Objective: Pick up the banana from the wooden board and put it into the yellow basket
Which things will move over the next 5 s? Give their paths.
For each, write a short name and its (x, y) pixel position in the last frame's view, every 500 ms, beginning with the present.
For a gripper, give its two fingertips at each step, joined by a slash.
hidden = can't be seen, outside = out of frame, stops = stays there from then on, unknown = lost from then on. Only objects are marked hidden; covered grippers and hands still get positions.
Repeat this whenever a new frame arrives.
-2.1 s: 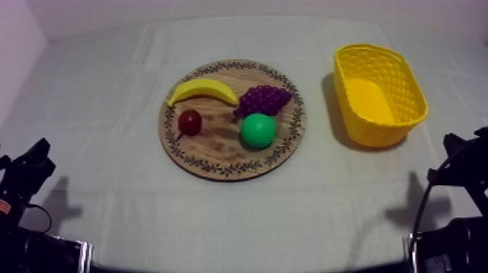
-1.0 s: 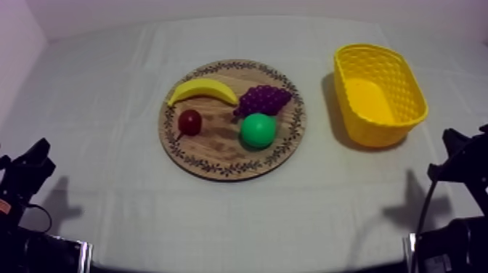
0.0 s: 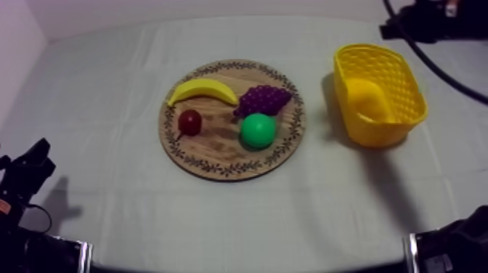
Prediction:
robot's right gripper: (388, 26)/(389, 26) (301, 22)/(302, 22) (260, 27)/(260, 26) (216, 55)/(215, 52) (200, 62)/(200, 56) (199, 69)/(201, 48) (196, 80)/(201, 29) (195, 91)/(201, 43) (198, 103)/(204, 60) (204, 104)/(211, 64) (201, 101)/(207, 72)

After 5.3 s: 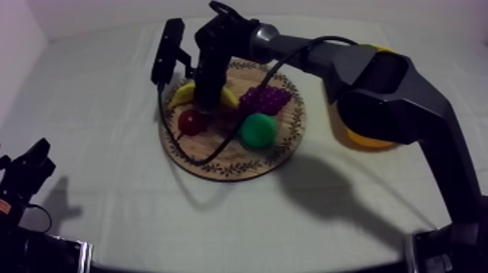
yellow toy banana: (204, 94) (208, 67) (213, 40) (290, 20) (385, 2) (408, 28) (399, 49) (388, 67) (386, 80) (381, 89) (376, 96)
robot's right gripper: (204, 104)/(207, 84) (206, 95)/(210, 80) (208, 53)/(216, 38) outside outside (401, 34)/(418, 33) (387, 57)/(404, 58) (378, 75)/(395, 75) (376, 84)/(392, 85) (369, 93)/(386, 93) (367, 89)/(382, 90)

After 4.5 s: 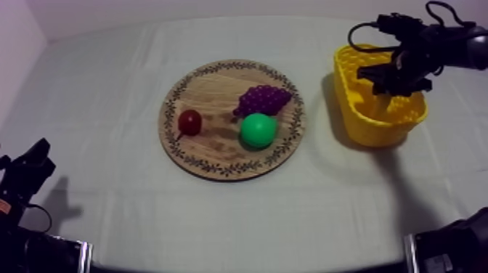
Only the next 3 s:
robot's right gripper: (369, 93)/(386, 93) (367, 89)/(382, 90) (386, 76)/(387, 76) (427, 94)/(427, 94) (441, 138)/(442, 138) (437, 147)/(438, 147) (447, 141)/(447, 141)

